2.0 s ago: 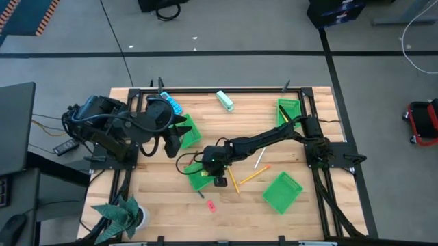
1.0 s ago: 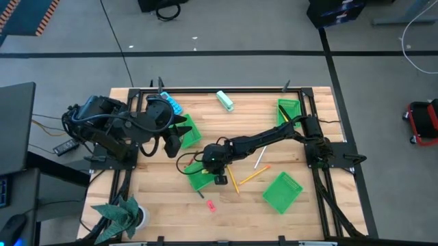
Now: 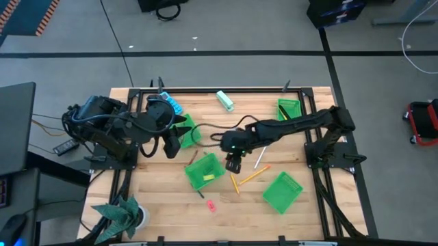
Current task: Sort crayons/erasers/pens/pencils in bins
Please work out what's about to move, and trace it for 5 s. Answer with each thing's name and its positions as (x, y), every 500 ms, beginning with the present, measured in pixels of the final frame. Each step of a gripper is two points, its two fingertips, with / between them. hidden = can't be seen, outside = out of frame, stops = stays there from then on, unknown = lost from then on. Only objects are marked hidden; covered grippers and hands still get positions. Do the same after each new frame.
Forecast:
yellow pencil: (255, 175) (255, 175) (255, 175) (255, 175) (256, 174) (256, 173) (264, 171) (275, 168) (280, 176) (284, 184) (288, 191)
robot's right gripper: (226, 160)/(228, 153) (235, 167)/(240, 162) (263, 175)/(263, 168) (272, 168)/(269, 162) (268, 170)/(265, 164) (267, 171)/(264, 166) (267, 168)/(267, 167) (282, 166)/(281, 165) (304, 175)/(304, 174) (311, 185)/(310, 184) (302, 188)/(301, 187)

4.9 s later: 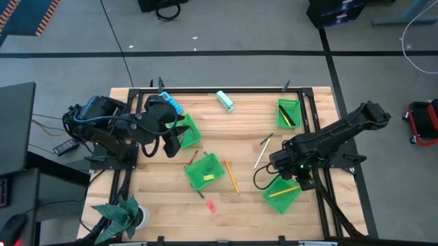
robot's right gripper: (304, 187)/(303, 187) (301, 189)/(301, 188) (301, 189)/(300, 187) (301, 189)/(300, 186) (276, 169)/(275, 166) (266, 151)/(263, 146) (266, 156)/(262, 151) (265, 153)/(260, 149) (265, 152)/(263, 150) stops

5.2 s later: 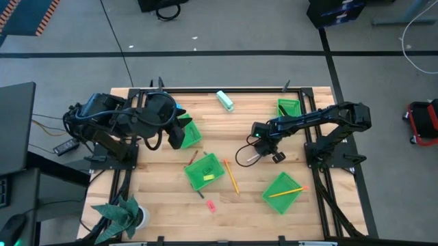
white pencil: (264, 153) (276, 165) (288, 177) (295, 186) (294, 189) (291, 190) (287, 193) stops
robot's left gripper: (186, 112)/(192, 119) (186, 111)/(192, 119) (186, 111)/(191, 119) (186, 111)/(191, 120) (186, 111)/(191, 120) (186, 111)/(191, 120) (186, 109)/(191, 118) (188, 106)/(192, 116) (192, 105)/(195, 114) (215, 101)/(219, 109) (245, 112)/(249, 119)
robot's right gripper: (264, 153)/(263, 152) (269, 155)/(269, 154) (289, 177)/(289, 176) (294, 192)/(293, 191) (296, 191)/(296, 190) (293, 193)/(293, 191) (293, 195)/(293, 192) (276, 188)/(277, 184) (260, 174)/(262, 170) (277, 142)/(279, 139) (289, 128)/(291, 124)

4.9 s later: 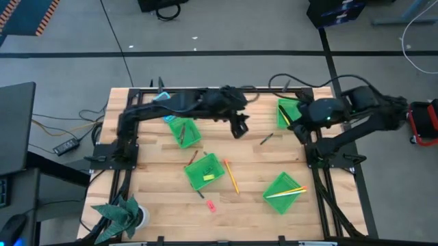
robot's left gripper: (244, 109)/(248, 116) (227, 106)/(231, 113) (207, 107)/(211, 115) (193, 115)/(195, 124) (207, 88)/(213, 95) (215, 72)/(221, 79) (217, 86)/(221, 92) (217, 95)/(221, 102) (216, 97)/(220, 104) (213, 100)/(218, 107) (213, 100)/(218, 107)
robot's right gripper: (288, 129)/(290, 126) (281, 136)/(282, 132) (270, 145)/(269, 141) (268, 147)/(268, 141) (258, 138)/(259, 133) (258, 139)/(258, 134) (266, 143)/(265, 138) (269, 143)/(267, 138) (267, 140)/(264, 135) (270, 142)/(267, 138) (269, 142)/(268, 141)

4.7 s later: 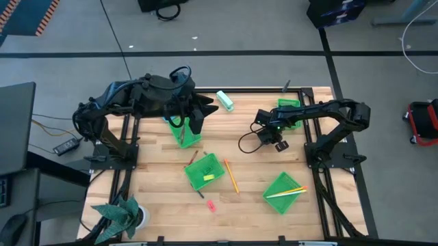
dark gray crayon: (266, 139) (261, 141) (253, 140) (240, 129) (227, 118) (222, 114) (217, 110) (214, 109) stops
robot's left gripper: (213, 100)/(218, 107) (213, 100)/(218, 107) (213, 99)/(218, 107) (209, 90)/(215, 97) (178, 79)/(185, 84) (182, 87)/(189, 92) (196, 102)/(201, 106) (198, 105)/(200, 106) (203, 104)/(205, 106) (205, 103)/(207, 106) (207, 103)/(210, 106)
robot's right gripper: (270, 142)/(268, 139) (268, 142)/(268, 141) (256, 145)/(256, 144) (241, 137)/(241, 135) (228, 122)/(228, 120) (218, 115)/(218, 114) (218, 114)/(218, 113) (214, 111)/(213, 111) stops

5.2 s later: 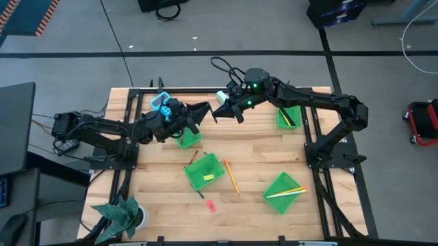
robot's left gripper: (208, 102)/(210, 106) (209, 104)/(212, 107) (210, 106)/(212, 108) (211, 107)/(212, 108) (211, 107)/(212, 108) (211, 107)/(212, 107) (211, 106)/(211, 106) (211, 106)/(211, 107) (208, 108)/(210, 110) (213, 106)/(215, 109) (221, 108)/(223, 110)

